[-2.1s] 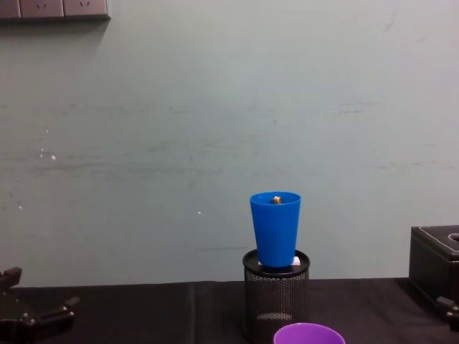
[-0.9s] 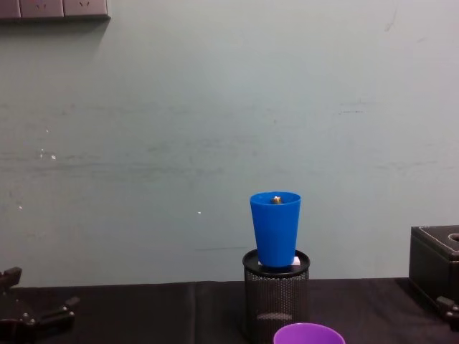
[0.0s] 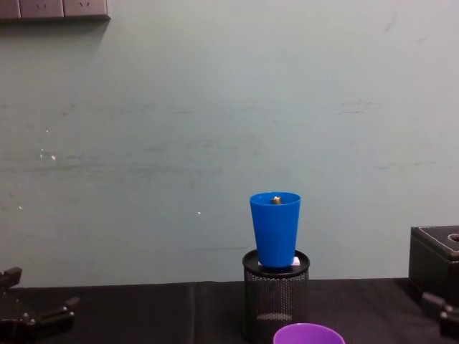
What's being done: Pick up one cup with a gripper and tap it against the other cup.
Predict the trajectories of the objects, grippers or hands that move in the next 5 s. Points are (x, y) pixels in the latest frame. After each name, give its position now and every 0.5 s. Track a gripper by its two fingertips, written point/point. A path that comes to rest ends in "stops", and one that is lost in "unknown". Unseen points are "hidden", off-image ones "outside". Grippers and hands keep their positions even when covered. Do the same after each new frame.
purple plastic cup: (306, 343) (306, 343) (304, 343) (300, 343) (295, 343) (293, 343) (293, 343) (293, 333) (295, 296) (294, 263) (294, 259)
robot's right gripper: (427, 301)/outside outside/(412, 327) outside/(365, 334) outside/(333, 330) outside/(317, 331) outside/(301, 333) outside/(299, 334) outside/(297, 321) (262, 268)/(291, 248) (265, 238)/(295, 220) (264, 236)/(294, 218)

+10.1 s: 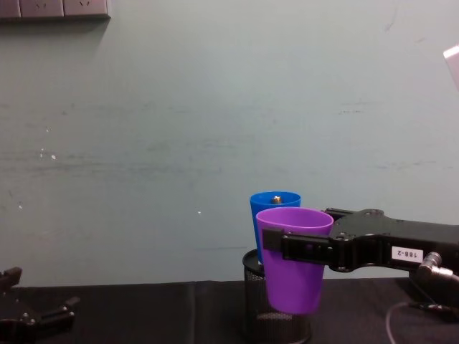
purple plastic cup: (294, 261) (294, 261) (294, 261) (293, 259) (290, 257) (280, 264) (274, 254) (276, 240) (279, 226) (279, 218) (278, 211)
robot's right gripper: (265, 238)/(294, 219) (265, 238)/(294, 219) (265, 238)/(294, 219) (265, 238)/(294, 219) (261, 233)/(291, 217) (252, 243)/(282, 227) (247, 236)/(275, 219) (250, 221)/(278, 207) (255, 206)/(283, 195) (253, 194)/(280, 183) (254, 190)/(281, 179)

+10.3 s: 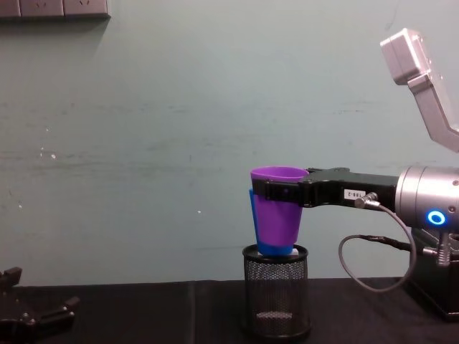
purple plastic cup: (278, 206) (278, 206) (277, 206) (292, 253) (308, 300) (314, 337) (315, 343) stops
robot's right gripper: (255, 186)/(282, 176) (255, 186)/(282, 176) (252, 186)/(279, 176) (250, 196)/(278, 186) (274, 271)/(305, 254) (287, 337)/(320, 312) outside/(320, 328) outside/(326, 324) (281, 321)/(327, 287) (345, 263)/(403, 244) (398, 301)/(458, 286)

